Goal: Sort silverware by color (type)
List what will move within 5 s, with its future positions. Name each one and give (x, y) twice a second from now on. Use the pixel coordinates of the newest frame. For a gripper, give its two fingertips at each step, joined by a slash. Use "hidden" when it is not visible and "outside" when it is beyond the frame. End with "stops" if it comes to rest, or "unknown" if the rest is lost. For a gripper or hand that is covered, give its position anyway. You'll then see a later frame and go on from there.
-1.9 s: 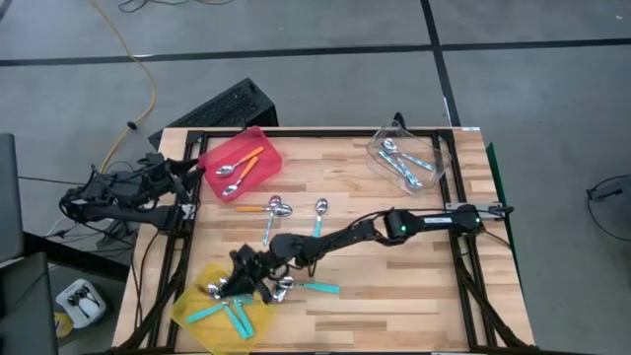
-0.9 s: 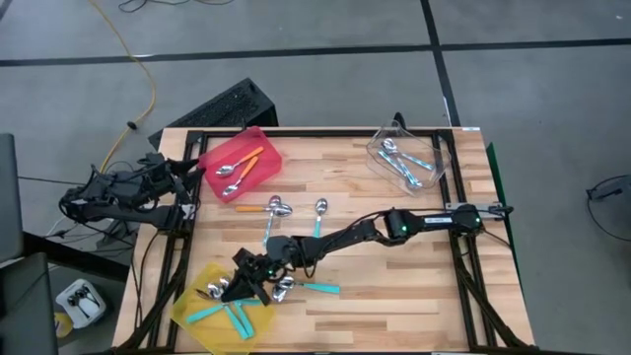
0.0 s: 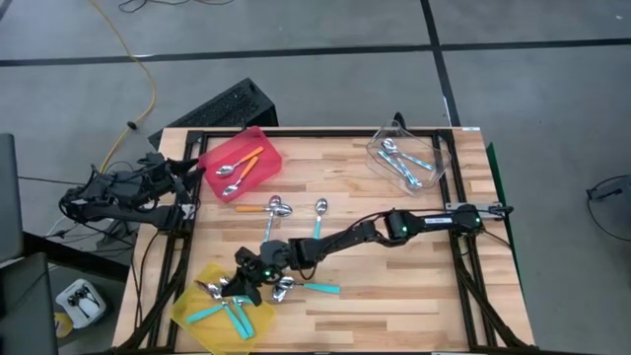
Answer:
robot's right gripper: (220, 294)/(220, 292) (220, 293)/(220, 290) (219, 291)/(219, 288) (219, 291)/(219, 288) (219, 290)/(219, 287) (219, 287)/(219, 284) (219, 291)/(219, 285) (216, 291)/(215, 283) (228, 273)/(225, 262) (320, 223)/(318, 211) (353, 223)/(354, 213)

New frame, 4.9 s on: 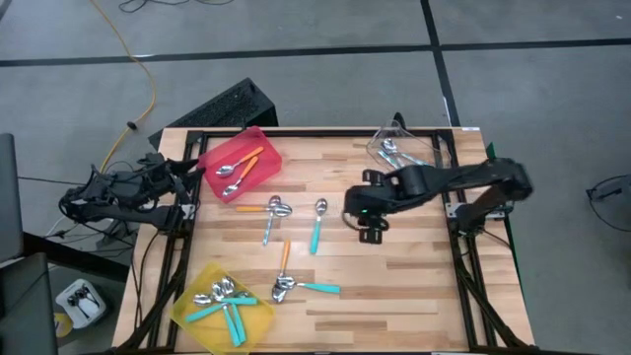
teal-handled spoon: (310, 286) (310, 286) (310, 286) (310, 286) (310, 286) (310, 286) (310, 284) (310, 279) (311, 271) (311, 259) (297, 256)
robot's right gripper: (356, 219)/(357, 208) (329, 250)/(330, 241) (315, 270)/(314, 259) (307, 287)/(306, 270) (302, 293)/(301, 277) (302, 288)/(304, 275) (306, 282)/(307, 272) (308, 270)/(309, 265) (307, 267)/(307, 264) (302, 255)/(303, 252) (287, 254)/(288, 250)

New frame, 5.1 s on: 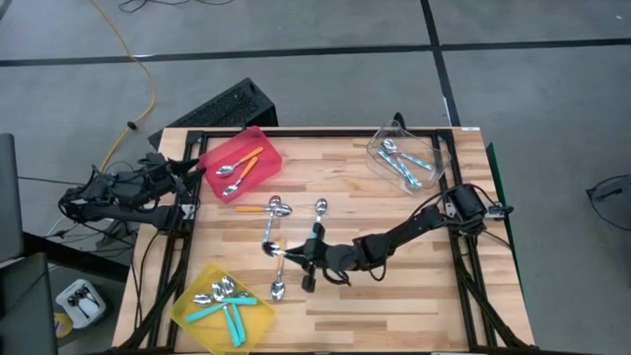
teal-handled spoon: (293, 255) (285, 260) (274, 271) (257, 285) (234, 300) (224, 302) (224, 297) stops
robot's right gripper: (284, 254)/(285, 251) (276, 259)/(277, 255) (268, 271)/(268, 266) (239, 294)/(239, 290) (212, 312)/(211, 308) (216, 293)/(216, 290) stops

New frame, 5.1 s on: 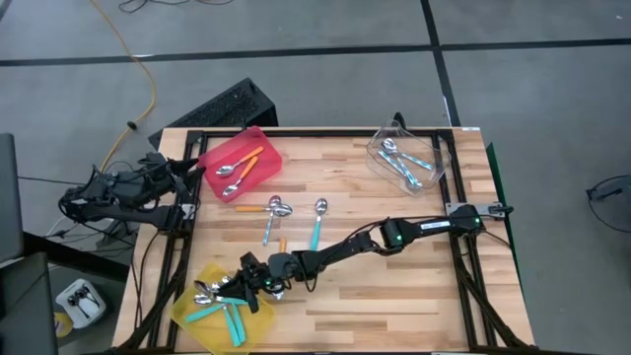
teal-handled spoon: (224, 297) (224, 298) (224, 300) (220, 316) (218, 324) stops
robot's right gripper: (217, 292)/(217, 290) (218, 295)/(218, 292) (218, 295)/(218, 292) (218, 297)/(218, 290) (218, 300)/(215, 290) (218, 303)/(213, 293) (245, 255)/(245, 242) (300, 244)/(300, 231) (368, 230)/(372, 216) (381, 221)/(389, 213) (347, 227)/(355, 223)

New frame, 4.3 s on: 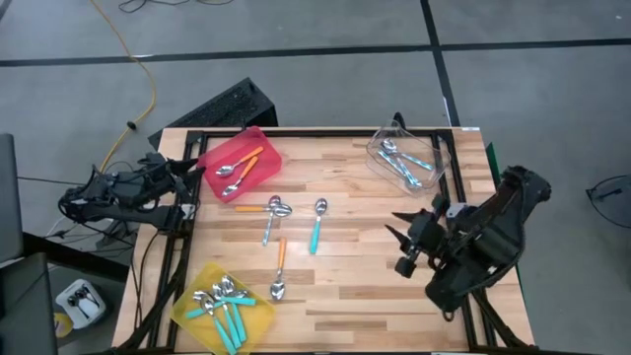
robot's right gripper: (385, 223)/(392, 212) (358, 225)/(367, 220) (336, 233)/(344, 228) (304, 253)/(308, 244) (298, 259)/(301, 248) (295, 277)/(295, 265) (295, 276)/(294, 265) (294, 276)/(294, 264) (295, 278)/(294, 267) (300, 248)/(304, 239) (313, 231)/(320, 223)

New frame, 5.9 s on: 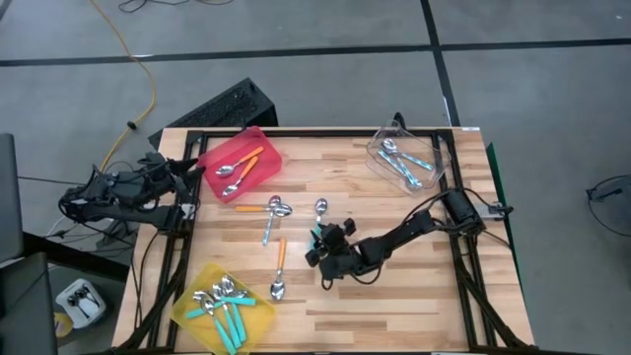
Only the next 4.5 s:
teal-handled spoon: (317, 226) (317, 226) (317, 226) (317, 226) (317, 226) (317, 226) (317, 226) (317, 226) (322, 225) (341, 220)
robot's right gripper: (311, 229)/(318, 223) (320, 229)/(328, 225) (321, 235)/(329, 230) (306, 224)/(314, 218) (308, 226)/(316, 220) (308, 226)/(316, 220) (307, 227)/(315, 221) (300, 230)/(308, 224) (297, 239)/(304, 233) (308, 247)/(315, 241)

